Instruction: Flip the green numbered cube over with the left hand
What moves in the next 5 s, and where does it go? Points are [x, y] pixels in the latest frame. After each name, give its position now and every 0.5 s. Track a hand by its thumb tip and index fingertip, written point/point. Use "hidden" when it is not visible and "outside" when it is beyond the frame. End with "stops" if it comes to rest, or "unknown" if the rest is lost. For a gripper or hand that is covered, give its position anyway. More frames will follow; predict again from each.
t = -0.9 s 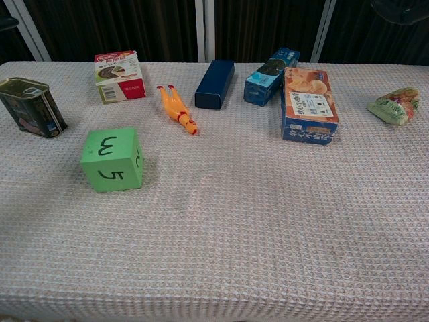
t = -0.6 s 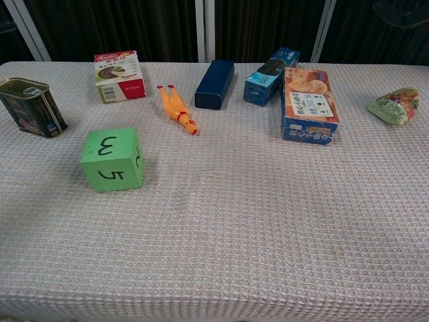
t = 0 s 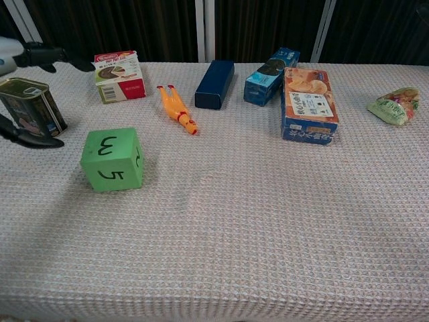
green numbered cube: [113, 159] [113, 159] [113, 159] [114, 150] [144, 142] [147, 144] [135, 154] [123, 156] [116, 158] stops
left robot hand: [64, 144]/[95, 69] [106, 169]/[124, 104] [123, 170]/[134, 111] [123, 160]/[144, 103] [145, 145]/[162, 88] [143, 143]/[153, 93] [123, 155]/[134, 103] [106, 164]/[121, 100] [97, 173]/[125, 99] [105, 177]/[148, 104] [113, 173]/[159, 110]

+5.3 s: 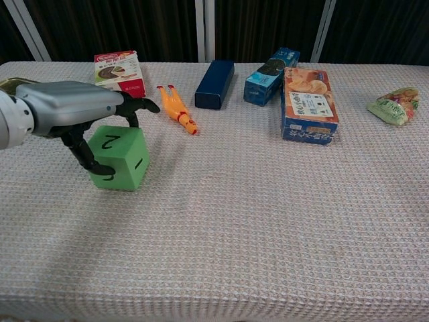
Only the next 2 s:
green numbered cube: [116, 157] [146, 140] [151, 129] [147, 149] [137, 150]
left robot hand: [115, 172]/[160, 111] [147, 152]/[174, 95] [149, 135]/[156, 80] [142, 162]/[151, 99] [124, 152]/[133, 85]

